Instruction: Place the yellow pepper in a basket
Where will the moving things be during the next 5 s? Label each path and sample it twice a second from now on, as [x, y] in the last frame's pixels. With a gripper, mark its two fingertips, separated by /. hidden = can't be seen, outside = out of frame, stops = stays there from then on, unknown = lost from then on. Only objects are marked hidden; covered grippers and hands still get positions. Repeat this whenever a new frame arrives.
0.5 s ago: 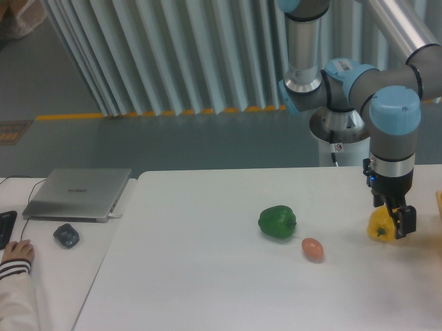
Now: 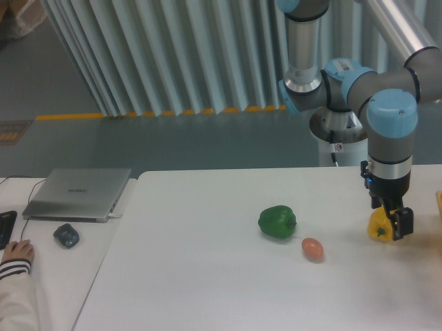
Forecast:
gripper: [397, 238]/[377, 209] [396, 242]/[373, 215] [398, 239]/[375, 213] [403, 226]/[374, 204] [401, 220]/[368, 199] [404, 220]/[371, 200] [404, 229]/[373, 207] [402, 230]/[371, 207] [400, 233]/[369, 210] stops

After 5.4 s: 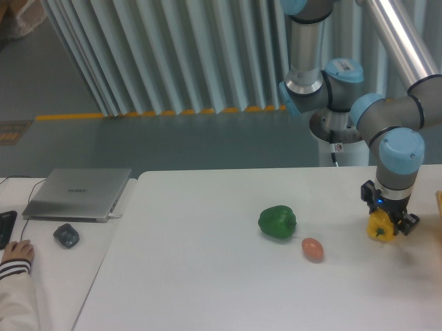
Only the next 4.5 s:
yellow bell pepper: [383, 224] [389, 221] [400, 216] [433, 220] hidden hidden hidden hidden hidden hidden
gripper: [396, 232]/[375, 215] [400, 229]/[383, 216] [409, 223]/[392, 209] outside/[429, 210] outside outside outside outside outside [417, 240]/[393, 211]

